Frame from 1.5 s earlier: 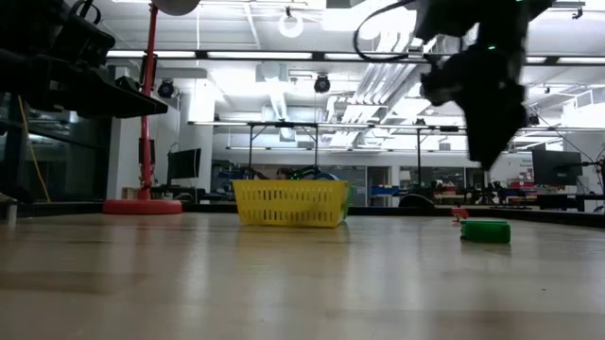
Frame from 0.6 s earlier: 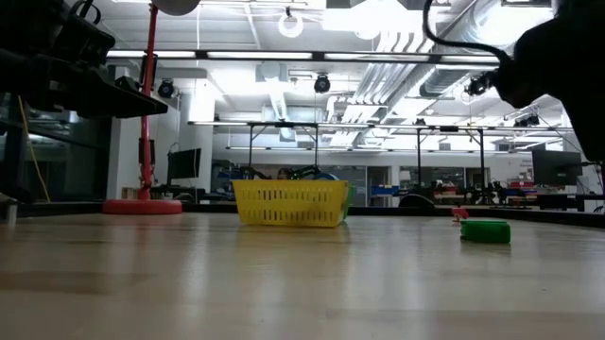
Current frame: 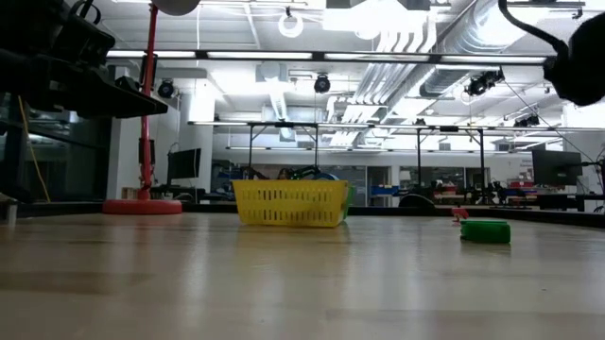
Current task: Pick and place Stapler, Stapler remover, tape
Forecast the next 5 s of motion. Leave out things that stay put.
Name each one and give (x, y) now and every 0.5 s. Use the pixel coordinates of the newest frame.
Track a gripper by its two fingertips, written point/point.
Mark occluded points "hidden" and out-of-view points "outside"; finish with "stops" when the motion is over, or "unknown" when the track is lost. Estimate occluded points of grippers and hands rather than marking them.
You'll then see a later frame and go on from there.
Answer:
dark stapler: hidden hidden hidden (602, 226) (471, 178) (358, 146) (314, 176) (303, 192) (301, 199) (300, 205) (300, 206)
robot's right gripper: outside outside outside outside (469, 180)/(471, 185) (340, 140)/(340, 141) (310, 174)/(309, 173) (313, 186)/(310, 184) (308, 165)/(307, 167) (378, 168)/(393, 170) (425, 172)/(447, 170)

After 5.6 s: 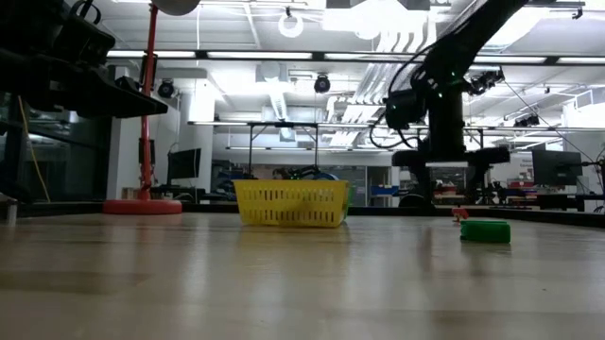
red staple remover: (459, 215) (459, 215) (458, 215) (456, 215) (441, 211) (392, 185) (354, 164) hidden hidden hidden hidden
robot's right gripper: (432, 207)/(468, 206) (439, 221)/(476, 221) (447, 221)/(473, 222) (448, 221)/(461, 222) (440, 222)/(448, 222) (383, 186)/(388, 188) (326, 171)/(329, 172) (309, 177)/(311, 177) (309, 177)/(311, 177) (311, 176)/(315, 176) (329, 156)/(333, 157)

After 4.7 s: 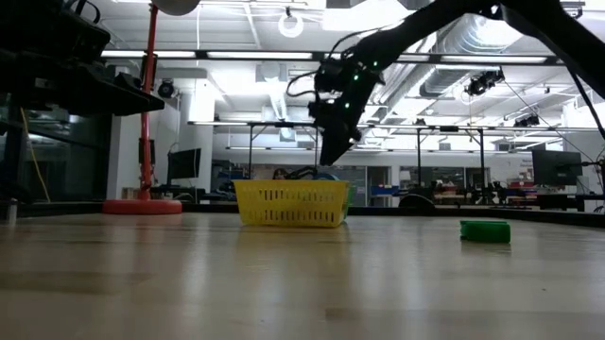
robot's right gripper: (319, 166)/(325, 166) (327, 156)/(330, 158) (348, 166)/(351, 166) (373, 174)/(373, 173) (378, 174)/(377, 173) (376, 174)/(376, 172) (384, 172)/(381, 173) (434, 161)/(426, 167) (490, 174)/(469, 181) (528, 207)/(494, 207) (504, 223)/(477, 219)

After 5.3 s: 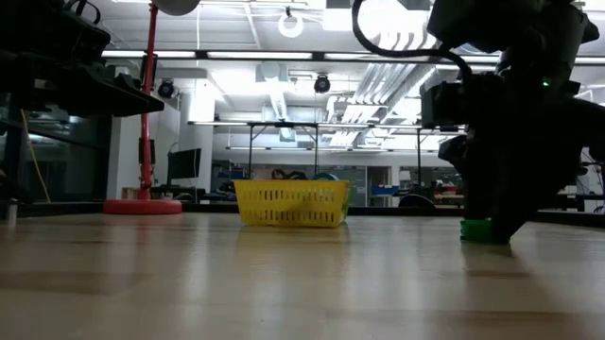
green tape dispenser: (485, 231) (488, 231) (422, 185) (356, 138) (321, 153) hidden hidden hidden hidden hidden hidden
robot's right gripper: (496, 240)/(470, 232) (489, 244)/(472, 237) (438, 199)/(433, 198) (353, 143)/(352, 142) (317, 155)/(319, 155) (310, 180)/(317, 182) (308, 159)/(318, 165) (345, 129)/(353, 135) (410, 116)/(415, 132) (463, 89)/(453, 111) (485, 83)/(467, 102)

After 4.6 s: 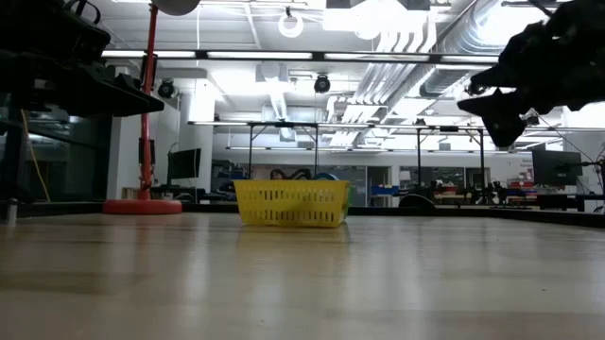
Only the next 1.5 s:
robot's right gripper: (469, 83)/(457, 105) (487, 83)/(468, 102) stops

